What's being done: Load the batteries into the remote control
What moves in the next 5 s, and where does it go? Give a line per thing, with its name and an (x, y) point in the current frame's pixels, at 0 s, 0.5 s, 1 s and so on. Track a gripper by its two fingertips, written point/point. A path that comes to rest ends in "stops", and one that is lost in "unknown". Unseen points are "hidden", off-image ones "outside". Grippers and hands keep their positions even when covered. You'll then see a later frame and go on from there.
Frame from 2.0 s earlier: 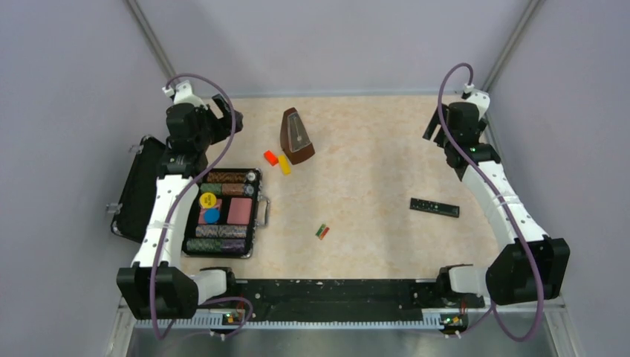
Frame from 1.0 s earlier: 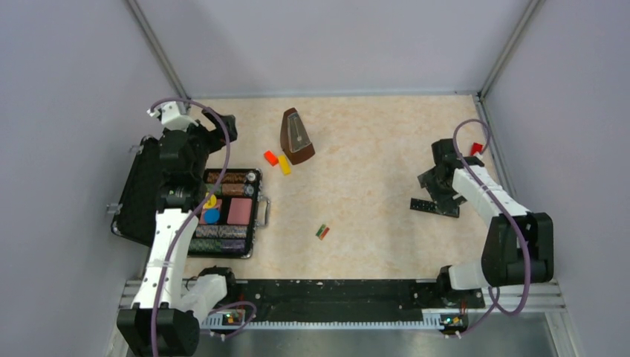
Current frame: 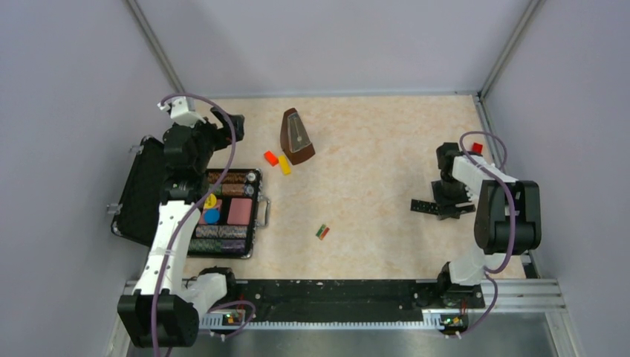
black remote control: (435, 208) (434, 205) (423, 192) (404, 180) (398, 176) (392, 176) (376, 156) (361, 133) (367, 129) (366, 134) (370, 124)
black battery cover: hidden hidden hidden hidden hidden hidden hidden (373, 122) (381, 120) (380, 124) (387, 116)
robot's left gripper: (216, 125)/(241, 116) (242, 124)/(263, 118) (325, 151)/(341, 153) (373, 152)/(387, 153) (379, 179)/(394, 182) (383, 185)/(385, 185) (358, 170)/(360, 173) (341, 142)/(343, 145) (347, 136)/(348, 139) (345, 139)/(348, 144) (326, 116)/(355, 140)
robot's right gripper: (438, 200)/(443, 218) (439, 203)/(441, 212) (426, 191)/(429, 200) (399, 174)/(402, 184) (396, 170)/(399, 180) (397, 169)/(400, 179) (397, 141)/(406, 157) (380, 131)/(392, 147) (375, 121)/(384, 136) (372, 126)/(372, 128) (381, 115)/(382, 116)

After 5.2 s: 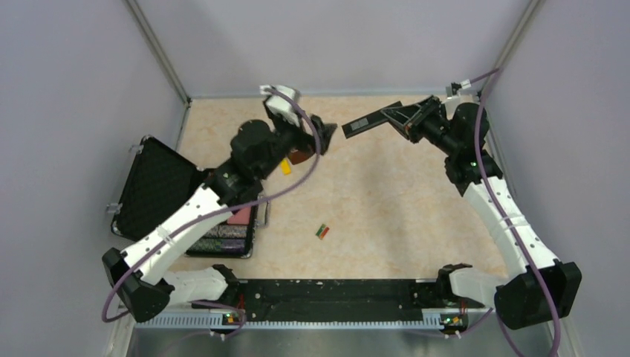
black remote control: (372, 119) (377, 110) (377, 112) (376, 115) (374, 120) (363, 125) (353, 130) (352, 134) (350, 139) (344, 136) (333, 126)
black battery cover: (391, 111) (398, 103) (397, 105) (396, 108) (394, 113) (382, 122) (374, 130) (373, 136) (371, 142) (369, 139) (366, 129)
robot's left gripper: (305, 113)/(336, 125) (340, 123)/(344, 115) (363, 119)/(358, 107) (370, 122)/(368, 114) (372, 122)/(371, 120) (361, 128)/(362, 125) (350, 135)/(350, 132) (350, 134)/(350, 131) (350, 136)/(350, 132) (342, 137)/(343, 134) (335, 134)/(335, 131)
robot's right gripper: (383, 112)/(383, 113) (389, 102)/(389, 103) (387, 105)/(387, 107) (387, 108)/(386, 109) (385, 114)/(385, 115) (379, 117)/(388, 130) (364, 131)/(370, 135) (362, 130)/(363, 133) (363, 136)/(363, 137) (358, 139)/(358, 140) (355, 137)/(355, 138)

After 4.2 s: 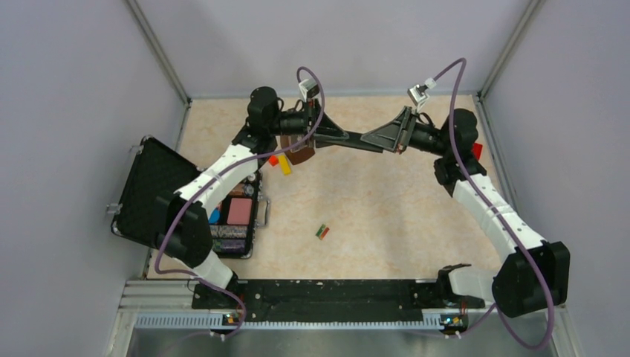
black remote control: (349, 141) (339, 132) (328, 122) (317, 116) (308, 128) (298, 139) (298, 143) (298, 147) (300, 138) (302, 130) (302, 128)
black battery cover: (370, 144) (368, 135) (365, 125) (363, 117) (363, 112) (362, 107) (361, 104) stops
robot's left gripper: (347, 137)/(348, 134) (340, 136)/(340, 133) (332, 133)/(333, 130) (317, 113)/(318, 111) (310, 130)/(312, 128) (300, 140)/(302, 138) (297, 146)/(300, 144) (299, 147)/(302, 145) (301, 141)/(304, 139) (307, 130)/(310, 129) (308, 129)/(312, 128)
robot's right gripper: (361, 138)/(362, 138) (356, 138)/(357, 139) (353, 135)/(354, 137) (352, 142)/(356, 147) (358, 151)/(365, 156) (369, 147)/(378, 152) (356, 110)/(363, 114) (356, 99)/(358, 102) (366, 103)/(368, 105) (369, 91)/(373, 93) (362, 95)/(365, 97)

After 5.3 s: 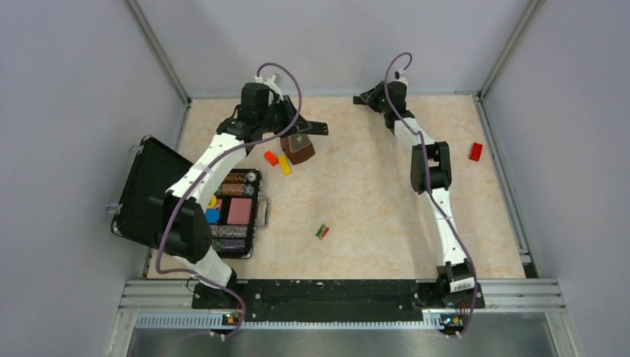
black remote control: (301, 127) (299, 127) (298, 127) (298, 129) (297, 130) (295, 129) (292, 130) (293, 132) (299, 130) (312, 113) (312, 106)
robot's left gripper: (307, 127)/(310, 126) (305, 127)/(308, 126) (304, 128)/(307, 126) (303, 129)/(306, 128) (303, 130)/(306, 129) (301, 129)/(305, 128) (298, 129)/(302, 128) (296, 134)/(300, 133) (304, 134)/(308, 134) (324, 103)/(328, 103) (320, 102)/(323, 101)
robot's right gripper: (359, 98)/(362, 100) (357, 108)/(361, 111) (368, 98)/(375, 104) (360, 100)/(363, 104) (352, 108)/(354, 109) (345, 106)/(354, 108) (343, 108)/(360, 99) (347, 112)/(363, 99) (346, 119)/(361, 111) (378, 96)/(393, 97) (379, 102)/(391, 106)

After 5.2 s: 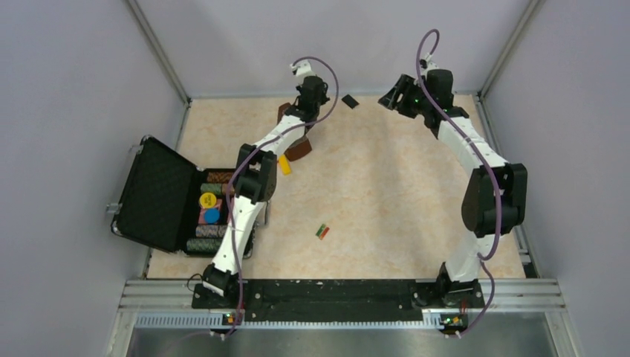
black remote control: (310, 106) (321, 107) (327, 108) (337, 111) (351, 125) (328, 113) (326, 126) (320, 125) (312, 127) (302, 132) (293, 138)
black battery cover: (349, 101) (349, 101) (352, 103) (363, 108) (383, 123) (384, 123) (384, 123) (382, 128) (379, 131) (379, 131) (381, 136)
robot's left gripper: (318, 93)/(321, 92) (329, 99)/(332, 97) (336, 100)/(339, 98) (342, 104)/(345, 103) (358, 123)/(361, 123) (335, 112)/(339, 112) (332, 124)/(335, 124) (326, 118)/(330, 118) (316, 124)/(319, 124) (304, 130)/(308, 130) (296, 138)/(300, 139)
robot's right gripper: (380, 101)/(392, 106) (386, 101)/(398, 105) (388, 107)/(400, 112) (389, 110)/(402, 114) (395, 115)/(408, 120) (386, 123)/(388, 125) (377, 106)/(379, 108) (381, 116)/(382, 118) (386, 133)/(388, 137) (382, 116)/(395, 123) (375, 124)/(384, 124)

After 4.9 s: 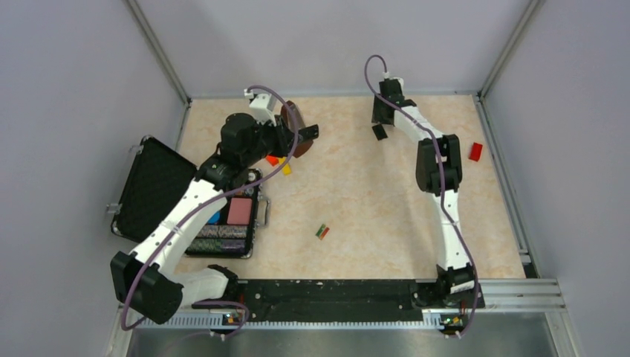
black remote control: (293, 137) (292, 140) (299, 159) (308, 172) (318, 179) (318, 174) (310, 132) (306, 111) (303, 108) (274, 120) (262, 145)
black battery cover: (379, 131) (388, 157) (392, 181) (395, 192) (395, 192) (395, 192) (395, 192) (395, 192) (395, 192) (395, 192) hidden
robot's left gripper: (297, 136)/(301, 137) (296, 139)/(300, 140) (300, 152)/(303, 153) (310, 172)/(312, 174) (317, 178)/(318, 180) (317, 173)/(318, 177) (306, 123)/(314, 131) (311, 97)/(312, 99) (312, 101)/(313, 102) (279, 115)/(282, 115) (264, 143)/(268, 143)
robot's right gripper: (376, 122)/(389, 123) (381, 150)/(387, 150) (380, 176)/(391, 177) (349, 165)/(360, 156) (335, 189)/(335, 177) (329, 188)/(329, 187) (319, 151)/(319, 150) (313, 129)/(313, 129) (309, 127)/(309, 125) (322, 142)/(329, 144) (324, 216)/(330, 216)

